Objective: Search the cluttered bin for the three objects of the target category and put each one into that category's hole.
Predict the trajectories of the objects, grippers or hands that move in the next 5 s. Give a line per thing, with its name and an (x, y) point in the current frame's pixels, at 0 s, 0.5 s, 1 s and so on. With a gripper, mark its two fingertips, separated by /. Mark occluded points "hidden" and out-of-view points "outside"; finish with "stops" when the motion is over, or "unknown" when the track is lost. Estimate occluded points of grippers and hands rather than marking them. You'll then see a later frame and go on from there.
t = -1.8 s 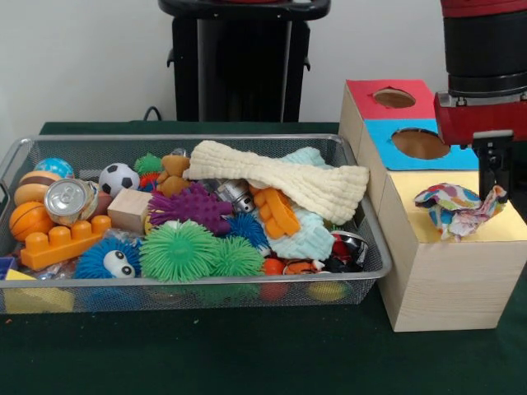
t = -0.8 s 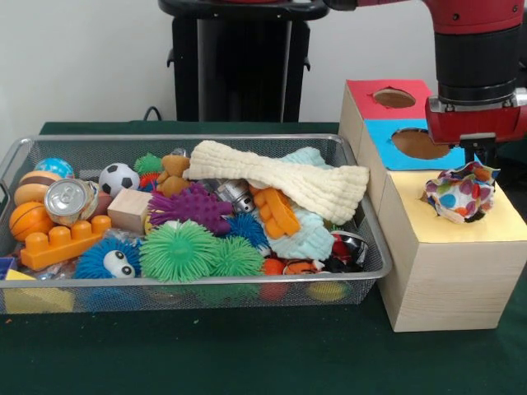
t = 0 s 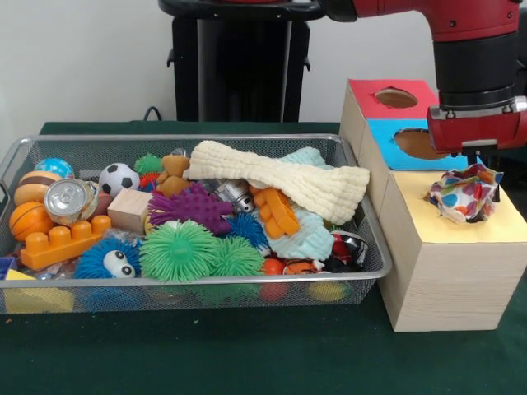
crumpled polka-dot wrapping paper: (465, 193) (465, 193) (462, 193) (461, 193) (458, 191) (454, 190) (452, 190) (452, 192) (452, 198) (452, 202) (453, 205)
gripper: (480, 204)/(480, 204) (481, 204)/(481, 204) (479, 202)/(479, 202) (477, 202)/(477, 202) (471, 201)/(471, 201) (445, 198)/(445, 198) (442, 199)/(442, 199) (438, 209)/(438, 209) (434, 225)/(434, 225) (433, 230)/(433, 230) (435, 235)/(435, 235)

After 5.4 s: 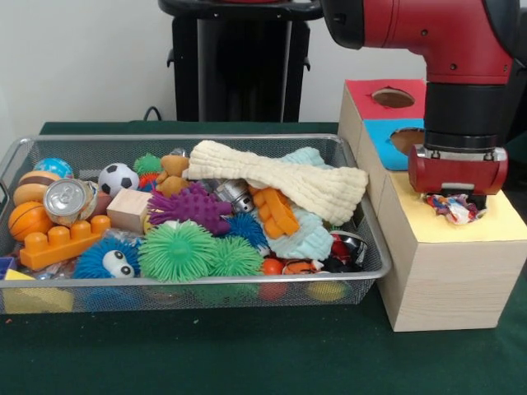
gripper: (459, 245)/(434, 244) (458, 249)/(433, 248) (457, 249)/(432, 248) (440, 248)/(440, 248) (440, 248)/(440, 248) (456, 249)/(430, 248) (456, 249)/(430, 248) (456, 249)/(430, 248) (441, 246)/(441, 246) (440, 244)/(440, 244) (437, 226)/(437, 226)

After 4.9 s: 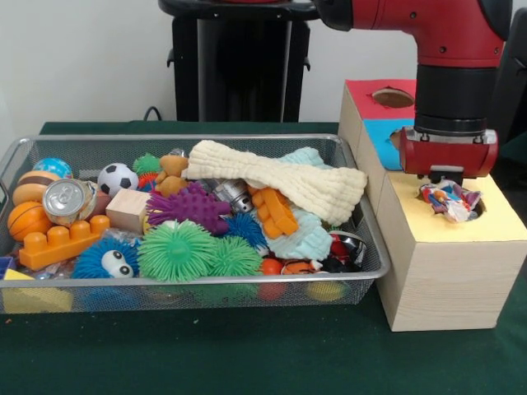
crumpled polka-dot wrapping paper: (450, 201) (450, 198) (450, 198) (452, 197) (453, 196) (453, 193) (453, 193) (451, 192) (450, 191) (451, 189) (451, 175)
wooden sorting box with three holes: (429, 207) (429, 207) (427, 207) (427, 207) (427, 207) (427, 207) (427, 207) (427, 206) (427, 206) (427, 204) (428, 197)
gripper: (437, 226)/(437, 226) (434, 223)/(434, 223) (446, 222)/(433, 221) (455, 222)/(432, 221) (457, 221)/(432, 220) (462, 216)/(432, 214) (462, 215)/(432, 214) (461, 210)/(431, 208) (461, 210)/(431, 208) (461, 208)/(431, 206) (463, 192)/(433, 190)

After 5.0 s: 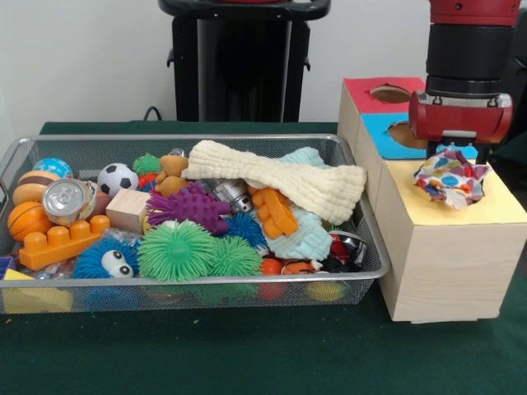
crumpled polka-dot wrapping paper: (451, 177) (451, 172) (451, 196) (447, 194) (445, 192) (442, 198) stops
gripper: (462, 198)/(432, 196) (462, 186)/(432, 184) (434, 182)/(434, 182) (426, 177)/(426, 177) (426, 174)/(426, 174) (445, 174)/(409, 170) (449, 173)/(414, 169) (459, 162)/(423, 159) (467, 152)/(431, 148) (456, 150)/(436, 148) (439, 145)/(439, 145)

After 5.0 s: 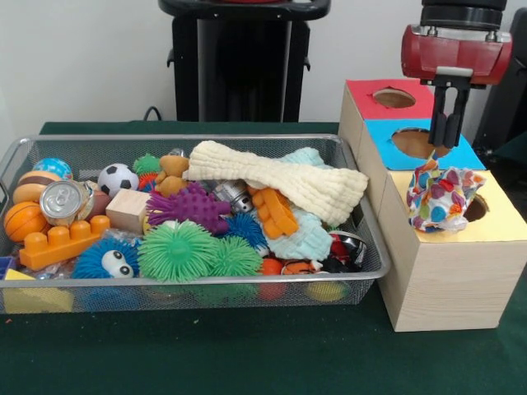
crumpled polka-dot wrapping paper: (442, 197) (427, 195) (368, 228) (361, 235) stops
gripper: (439, 146)/(439, 146) (426, 149)/(426, 149) (361, 162)/(361, 162) (353, 162)/(353, 162) (363, 168)/(363, 168) (374, 182)/(374, 182) (378, 196)/(378, 196) (381, 197)/(381, 197) (372, 198)/(372, 198) (334, 208)/(334, 208) (335, 213)/(335, 213)

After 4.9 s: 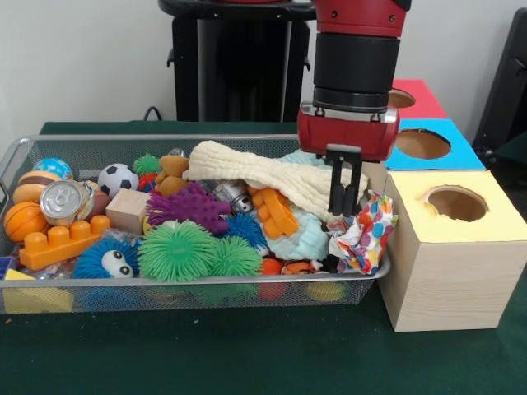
crumpled polka-dot wrapping paper: (363, 235) (363, 236) (365, 240) (368, 243) (368, 243) (368, 247) (368, 249) (369, 250) (369, 247) (371, 216) (376, 187)
gripper: (338, 214)/(338, 214) (344, 221)/(344, 221) (342, 230)/(342, 230) (358, 234)/(327, 230) (360, 234)/(326, 230) (364, 244)/(330, 240) (366, 258)/(337, 255) (354, 261)/(354, 261) (357, 247)/(357, 247) (356, 206)/(356, 206) (349, 175)/(349, 175)

